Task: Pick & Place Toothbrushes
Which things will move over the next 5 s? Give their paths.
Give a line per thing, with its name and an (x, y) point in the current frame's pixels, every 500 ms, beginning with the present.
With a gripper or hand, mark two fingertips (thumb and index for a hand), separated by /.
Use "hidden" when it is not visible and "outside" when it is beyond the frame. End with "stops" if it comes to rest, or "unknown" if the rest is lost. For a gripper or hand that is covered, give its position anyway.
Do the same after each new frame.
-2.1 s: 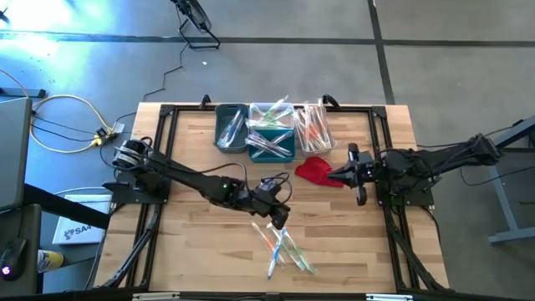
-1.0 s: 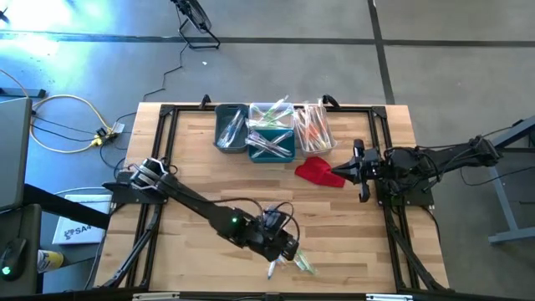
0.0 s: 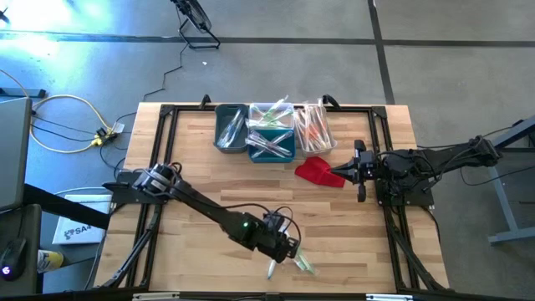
blue wrapped toothbrush: (277, 253) (276, 253) (274, 254) (273, 255) (274, 254) (275, 253) (269, 230) (259, 195) (242, 144) (226, 111) (226, 113)
robot's left gripper: (286, 239)/(287, 240) (280, 231)/(287, 234) (281, 235)/(289, 238) (280, 235)/(287, 237) (281, 235)/(285, 236) (283, 231)/(286, 232) (281, 218)/(283, 219) (272, 177)/(275, 179) (255, 127)/(257, 129) (229, 87)/(231, 88) (232, 93)/(234, 93)
robot's right gripper: (331, 171)/(331, 171) (331, 172)/(331, 171) (331, 172)/(331, 172) (331, 172)/(331, 172) (331, 170)/(331, 170) (331, 170)/(331, 170) (331, 170)/(331, 170) (331, 171)/(331, 171) (332, 160)/(332, 160) (335, 150)/(335, 150) (336, 148)/(336, 148)

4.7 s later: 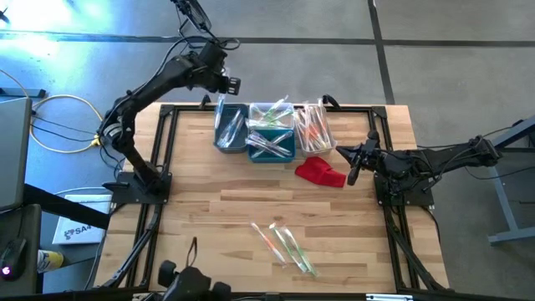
blue wrapped toothbrush: (221, 105) (229, 118) (232, 122) stops
robot's left gripper: (224, 87)/(226, 87) (230, 99)/(233, 100) (230, 111)/(232, 111) (232, 110)/(236, 111) (234, 111)/(241, 112) (233, 106)/(241, 107) (240, 107)/(246, 111) (265, 111)/(268, 116) (270, 125)/(272, 128) (274, 146)/(274, 146) (270, 167)/(270, 167)

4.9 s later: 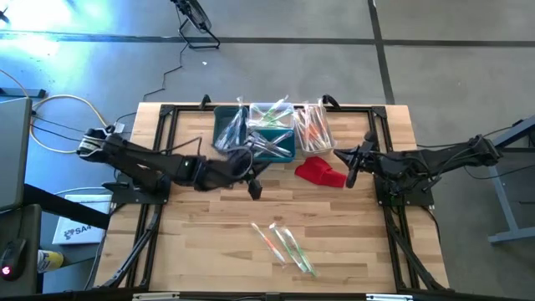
robot's left gripper: (271, 160)/(271, 160) (271, 193)/(271, 193) (265, 194)/(265, 194) (245, 163)/(245, 163) (255, 151)/(255, 151) (257, 142)/(257, 142) (254, 154)/(254, 154) (255, 153)/(255, 153) (254, 153)/(254, 153) (252, 155)/(252, 155) (250, 158)/(250, 158)
robot's right gripper: (334, 151)/(334, 151) (327, 157)/(327, 157) (322, 167)/(322, 167) (320, 169)/(320, 169) (311, 178)/(311, 178) (299, 188)/(299, 188) (286, 206)/(286, 206) (292, 235)/(292, 235) (292, 235)/(292, 235) (284, 237)/(284, 237) (281, 239)/(281, 239)

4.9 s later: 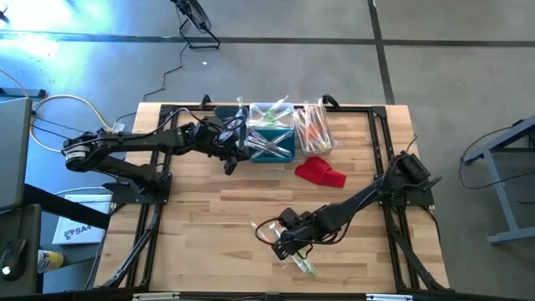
green wrapped toothbrush: (300, 252) (300, 252) (300, 252) (300, 252) (300, 252) (300, 250) (301, 248) (301, 219) (301, 182) (292, 151) (281, 120)
robot's left gripper: (250, 158)/(250, 158) (250, 158)/(250, 158) (250, 158)/(250, 158) (250, 158)/(250, 158) (250, 155)/(250, 155) (249, 153)/(249, 153) (249, 154)/(249, 154) (248, 154)/(248, 154) (248, 154)/(248, 154) (249, 152)/(249, 152) (249, 145)/(249, 145)
robot's right gripper: (281, 238)/(282, 238) (280, 239)/(280, 239) (280, 239)/(280, 239) (290, 234)/(295, 230) (292, 239)/(297, 235) (294, 245)/(299, 242) (296, 239)/(297, 238) (296, 212)/(296, 212) (300, 174)/(300, 174) (288, 149)/(288, 149) (282, 114)/(282, 114)

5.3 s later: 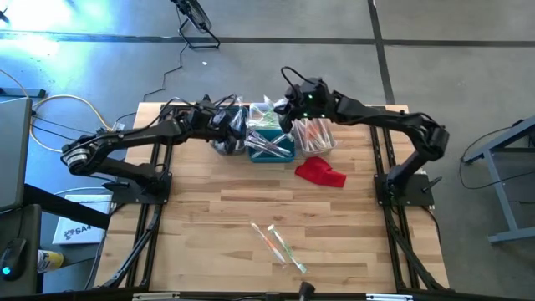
hand on the right: outside (295, 293)/(299, 282) (293, 286)/(295, 275) (290, 282)/(293, 271) (288, 283)/(294, 272) (288, 296)/(292, 286) (286, 299)/(290, 293) outside outside outside outside
robot's right gripper: (275, 109)/(276, 109) (265, 100)/(265, 100) (263, 107)/(263, 107) (264, 111)/(264, 110) (265, 109)/(267, 102) (262, 102)/(264, 97) (260, 106)/(261, 102) (255, 115)/(256, 112) (256, 130)/(256, 129) (260, 155)/(260, 153) (264, 177)/(264, 176)

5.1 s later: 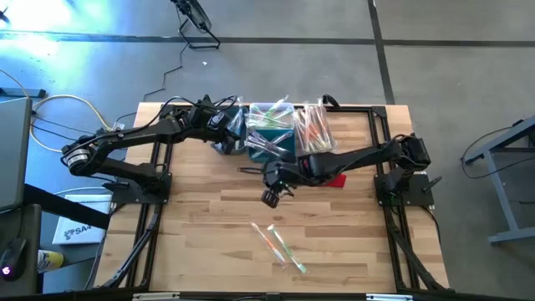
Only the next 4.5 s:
robot's right gripper: (264, 181)/(265, 180) (266, 198)/(267, 197) (281, 207)/(282, 206) (285, 208)/(287, 207) (285, 206)/(286, 205) (282, 213)/(288, 210) (280, 227)/(285, 223) (280, 238)/(285, 234) (281, 245)/(286, 241) (283, 243)/(287, 240)

